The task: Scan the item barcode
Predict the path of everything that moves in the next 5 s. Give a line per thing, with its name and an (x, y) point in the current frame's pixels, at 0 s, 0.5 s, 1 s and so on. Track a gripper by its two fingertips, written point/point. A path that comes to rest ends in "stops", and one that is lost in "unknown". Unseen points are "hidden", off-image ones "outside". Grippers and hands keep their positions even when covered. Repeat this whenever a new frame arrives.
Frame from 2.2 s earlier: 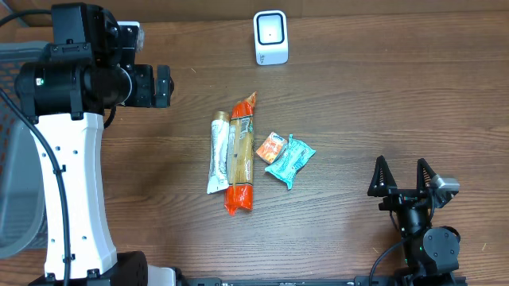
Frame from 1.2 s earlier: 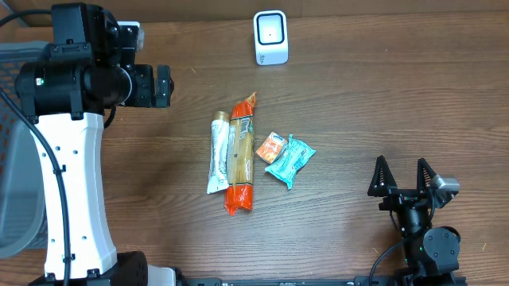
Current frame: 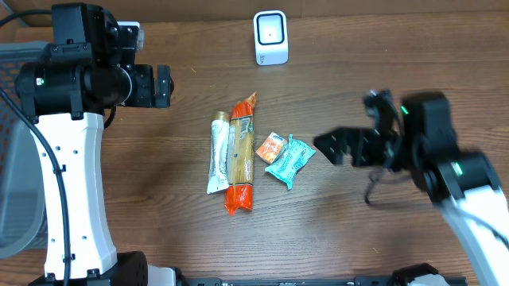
teal wipes packet: (290, 161) (290, 161) (290, 161) (295, 165) (312, 161) (323, 158) (323, 159) (322, 159) (323, 160) (327, 162) (327, 162)
robot's right gripper: (317, 144)/(349, 142) (279, 156)/(298, 159) (252, 163)/(273, 163) (264, 177)/(288, 178) (308, 169)/(335, 171) (315, 137)/(320, 137) (311, 156)/(316, 156) (304, 156)/(315, 157) (303, 159)/(315, 158) (309, 139)/(317, 139) (316, 155)/(318, 155)

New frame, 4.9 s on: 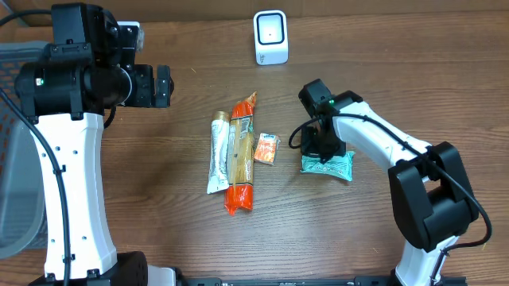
teal wipes packet: (327, 162) (327, 162) (327, 162) (327, 162) (327, 162) (327, 162) (327, 162) (325, 147) (323, 132) (321, 117) (320, 104)
robot's right gripper: (316, 155)/(318, 155) (315, 155)/(317, 155) (300, 160)/(316, 156) (287, 127)/(307, 124) (359, 95)/(382, 97) (372, 132)/(390, 137) (352, 157)/(368, 162) (333, 165)/(341, 168) (336, 161)/(337, 161) (339, 124)/(340, 124) (346, 131)/(347, 131)

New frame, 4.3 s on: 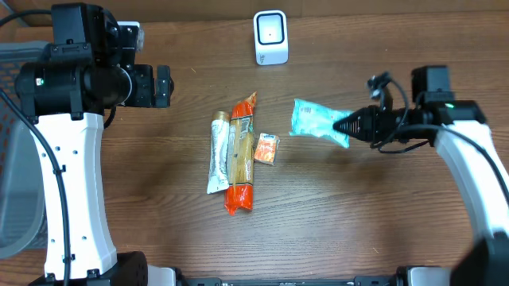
teal wipes packet: (321, 122) (321, 110) (320, 97) (313, 77) (297, 45) (280, 14) (280, 15) (280, 17) (310, 17) (392, 39) (389, 99)
robot's right gripper: (337, 127)/(337, 127) (344, 131)/(344, 131) (338, 137)/(338, 137) (321, 51)/(321, 51) (295, 5)/(295, 5) (285, 11)/(285, 11) (285, 11)/(285, 11) (284, 12)/(284, 12) (291, 15)/(291, 15) (424, 54)/(424, 54) (394, 116)/(394, 116)

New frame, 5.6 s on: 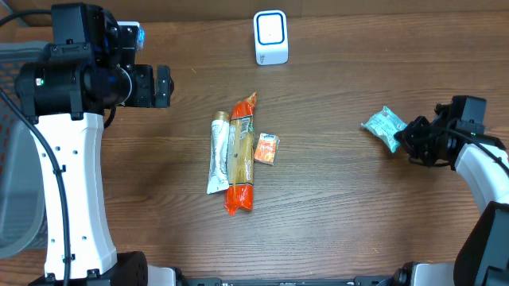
teal wipes packet: (387, 130) (387, 136) (387, 142) (387, 144) (387, 144) (387, 144) (387, 144) (387, 144) hidden (387, 144) (387, 144)
small orange packet: (266, 149) (266, 149) (266, 149) (266, 149) (266, 149) (268, 149) (273, 150) (287, 150) (287, 150) (285, 149) (293, 136)
robot's right gripper: (399, 137)/(399, 137) (394, 149)/(403, 158) (398, 138)/(414, 149) (329, 116)/(346, 120) (269, 133)/(279, 134) (260, 153)/(269, 155) (274, 159)/(283, 160) (287, 146)/(301, 145) (287, 154)/(302, 149) (290, 154)/(291, 154) (297, 140)/(297, 140)

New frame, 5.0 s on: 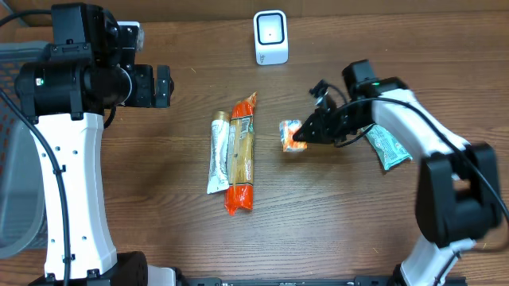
small orange packet: (293, 136) (292, 114) (296, 105) (301, 96) (305, 87) (301, 76) (297, 65) (301, 65) hidden hidden (273, 12)
robot's right gripper: (297, 140)/(297, 140) (296, 121)/(296, 121) (296, 118)/(296, 118) (295, 115)/(295, 115) (309, 94)/(309, 94) (309, 78)/(309, 78) (300, 73)/(300, 73) (318, 89)/(318, 89) (297, 22)/(297, 22) (289, 9)/(289, 9) (286, 22)/(286, 22)

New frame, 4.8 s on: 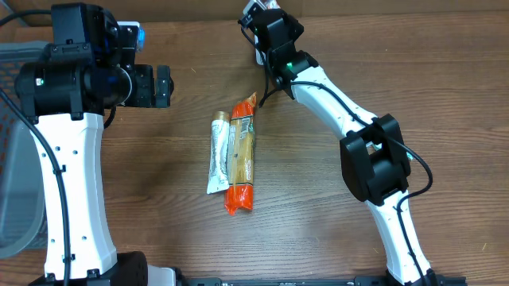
small orange packet: (272, 10) (274, 17) (274, 20) hidden (277, 16) (339, 87) (388, 145) stops
robot's right gripper: (282, 18)/(282, 18) (287, 23)/(287, 23) (288, 24)/(288, 24) (287, 30)/(287, 30) (288, 27)/(288, 27) (365, 113)/(365, 113) (390, 144)/(400, 150) (373, 103)/(393, 112) (275, 134)/(296, 134) (251, 176)/(275, 176) (239, 180)/(262, 182)

